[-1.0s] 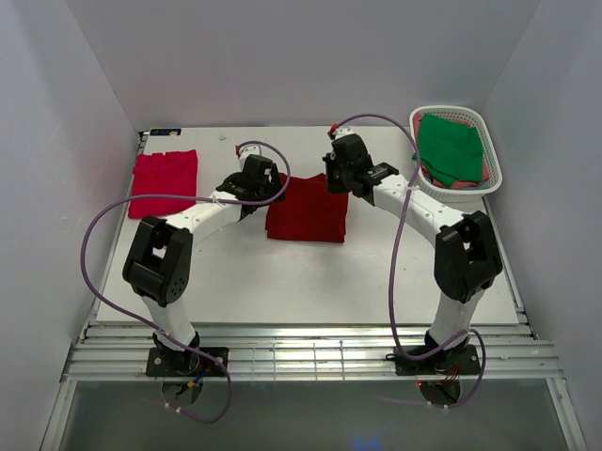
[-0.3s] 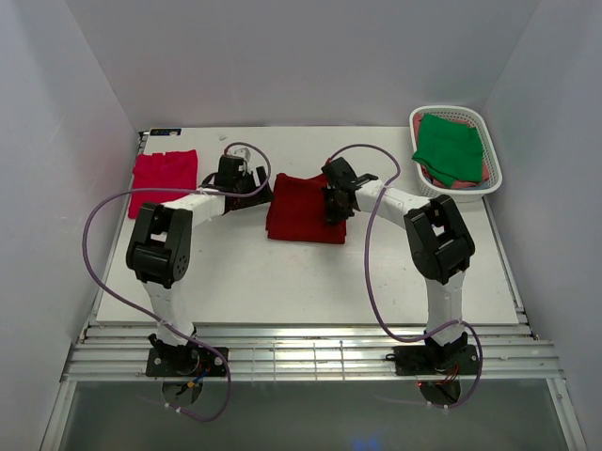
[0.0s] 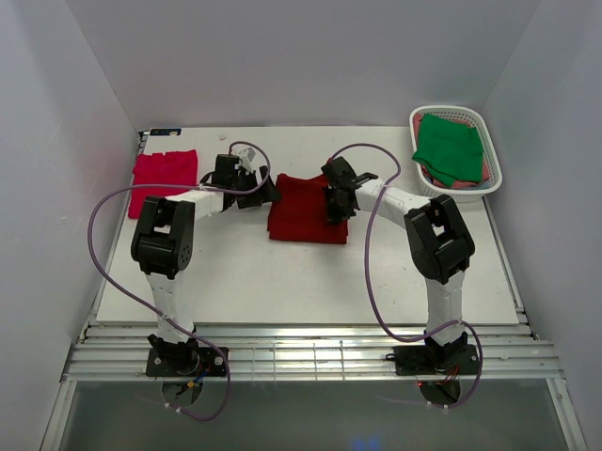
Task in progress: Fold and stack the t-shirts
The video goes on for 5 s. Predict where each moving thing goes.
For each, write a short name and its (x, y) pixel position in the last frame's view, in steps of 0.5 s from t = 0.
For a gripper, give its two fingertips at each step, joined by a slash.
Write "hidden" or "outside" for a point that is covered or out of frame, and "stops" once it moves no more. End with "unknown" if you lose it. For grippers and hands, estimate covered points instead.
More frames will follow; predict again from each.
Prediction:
dark red folded t-shirt: (309, 209) (311, 210) (315, 211) (318, 212) (283, 208) (227, 190) (195, 178) (173, 179) (164, 180) stops
robot's left gripper: (261, 203)/(281, 199) (290, 211)/(309, 209) (302, 211)/(314, 208) (314, 211)/(314, 211) (271, 207)/(274, 207) (220, 189)/(222, 189) (178, 160)/(180, 160) (157, 168)/(159, 167) (146, 181)/(148, 179) (114, 181)/(137, 165) (177, 167)/(206, 157)
robot's right gripper: (333, 220)/(333, 220) (334, 220)/(334, 220) (334, 221)/(334, 221) (334, 221)/(334, 221) (334, 214)/(342, 212) (340, 217)/(349, 216) (339, 227)/(347, 226) (339, 233)/(347, 231) (336, 233)/(344, 232) (339, 224)/(348, 222) (347, 210)/(354, 209)

